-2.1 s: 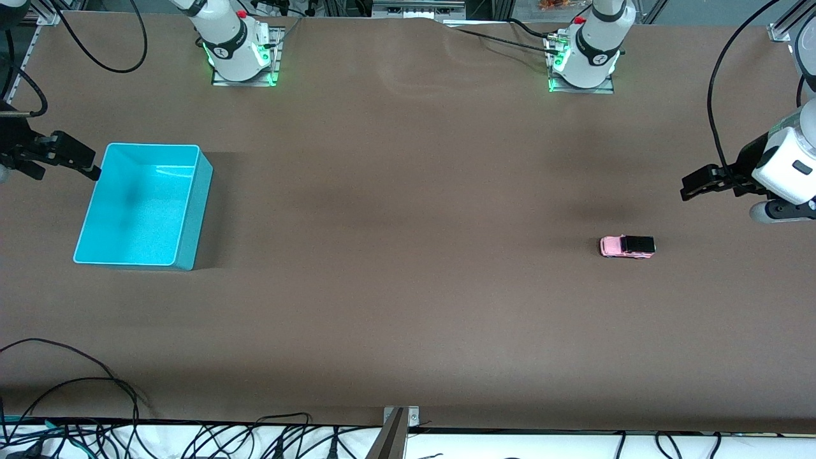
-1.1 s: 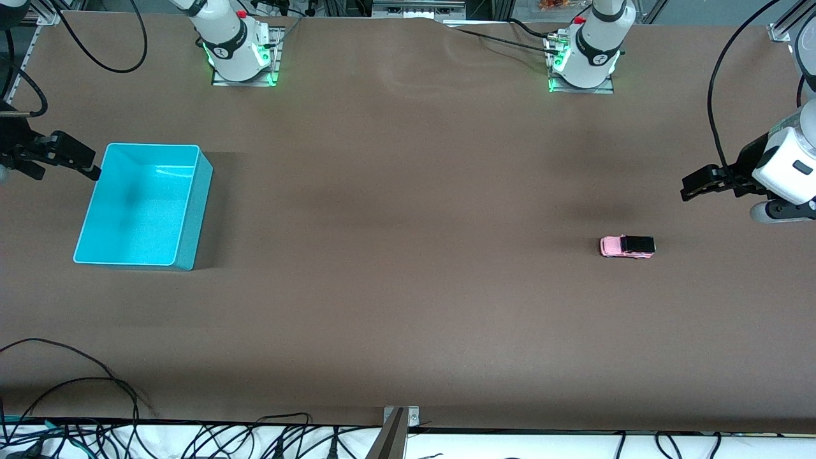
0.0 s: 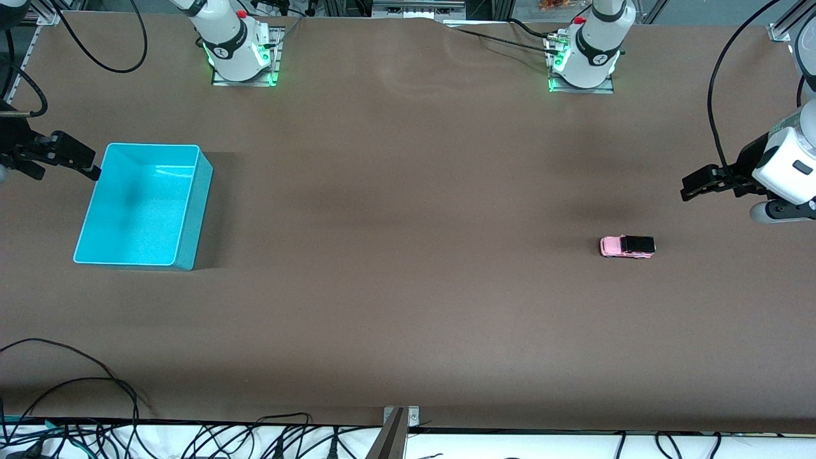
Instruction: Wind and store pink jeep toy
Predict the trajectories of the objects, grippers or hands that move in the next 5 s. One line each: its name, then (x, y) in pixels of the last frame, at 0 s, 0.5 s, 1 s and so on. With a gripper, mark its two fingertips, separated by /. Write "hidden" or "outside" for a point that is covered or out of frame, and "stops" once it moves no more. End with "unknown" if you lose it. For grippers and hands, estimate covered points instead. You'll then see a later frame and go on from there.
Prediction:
pink toy jeep: (627, 246) (627, 246) (627, 246) (627, 246) (627, 246) (627, 246) (627, 246) (629, 251) (580, 251) (544, 242) (541, 243)
robot's left gripper: (685, 195)/(733, 192) (683, 199)/(731, 195) (683, 220)/(719, 197) (670, 253)/(682, 215) (652, 266)/(647, 231) (640, 263)/(636, 230) (633, 256)/(630, 230) (634, 260)/(632, 242) (578, 257)/(576, 240) (546, 249)/(545, 232) (543, 251)/(542, 233)

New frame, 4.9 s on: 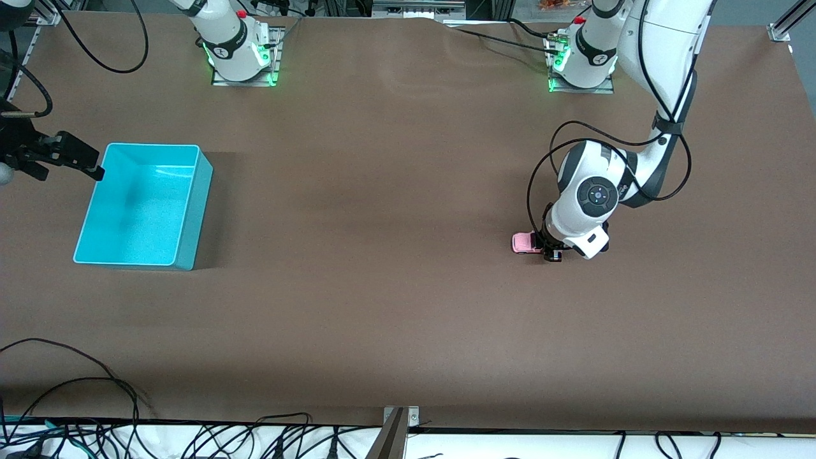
pink toy jeep: (538, 242) (554, 244) (590, 249) (624, 252) (636, 252) (621, 252) (586, 250) (527, 248) (429, 245) (312, 238) (233, 234)
robot's left gripper: (542, 250)/(541, 233) (556, 252)/(555, 235) (596, 258)/(595, 241) (635, 260)/(633, 243) (643, 262)/(641, 242) (657, 274)/(654, 239) (668, 277)/(668, 238) (695, 286)/(711, 249) (702, 282)/(742, 262) (695, 250)/(747, 245) (694, 227)/(749, 230)

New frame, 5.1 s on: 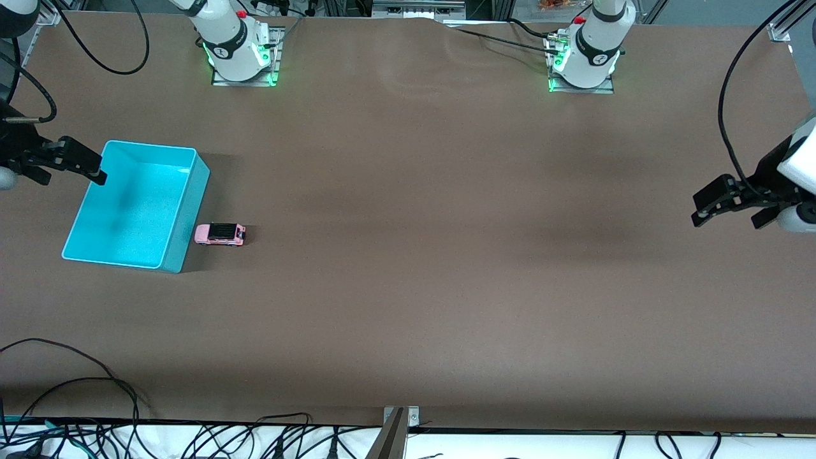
robot's left gripper: (697, 219)/(753, 221) (708, 213)/(760, 212) (690, 198)/(742, 199) stops
robot's right gripper: (51, 180)/(102, 180) (51, 180)/(102, 180) (51, 180)/(102, 180) (64, 183)/(114, 182) (63, 183)/(114, 182) (65, 186)/(115, 186) (69, 184)/(118, 184) (75, 184)/(123, 183) (116, 205)/(159, 207) (171, 210)/(209, 209) (186, 204)/(220, 207)

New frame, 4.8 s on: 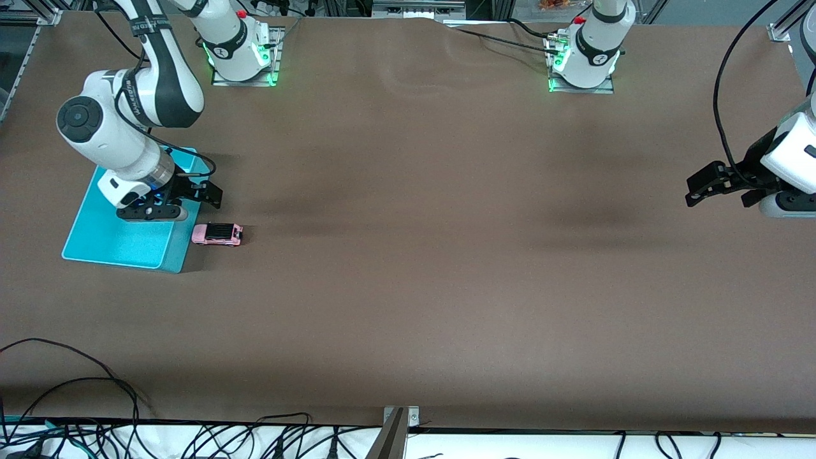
pink toy jeep: (217, 233) (217, 233) (217, 233) (217, 233) (217, 233) (217, 233) (217, 233) (218, 234) (217, 235) (198, 234) (150, 224)
robot's right gripper: (180, 205)/(216, 205) (193, 206)/(220, 220) (203, 211)/(216, 233) (215, 215)/(224, 240) (218, 215)/(223, 242) (211, 217)/(214, 244) (214, 218)/(218, 244) (215, 228)/(217, 243) (217, 226)/(222, 241) (195, 229)/(208, 241) (130, 219)/(148, 227)

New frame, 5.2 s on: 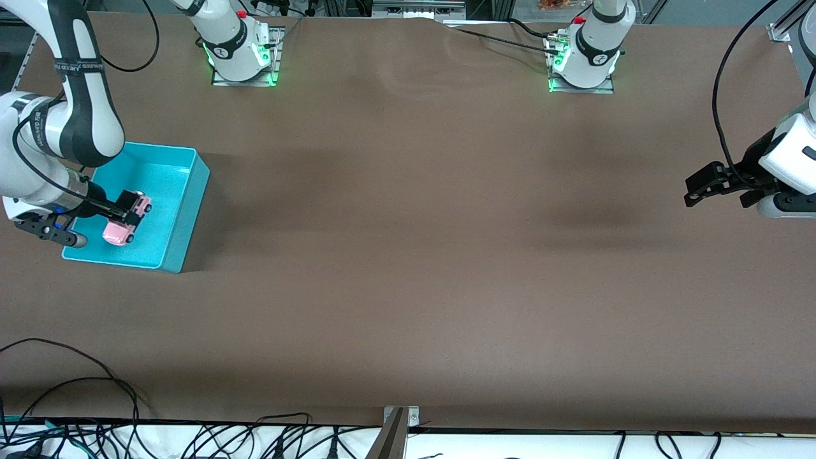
pink toy jeep: (126, 218) (140, 210) (146, 209) stops
robot's right gripper: (116, 213)/(134, 220) (132, 206)/(149, 212) (136, 205)/(153, 212) (139, 205)/(156, 212) (140, 205)/(157, 212) (134, 203)/(165, 215) (124, 191)/(156, 203) (136, 205)/(166, 220) (146, 214)/(179, 228) (160, 222)/(194, 235) (114, 195)/(154, 206)

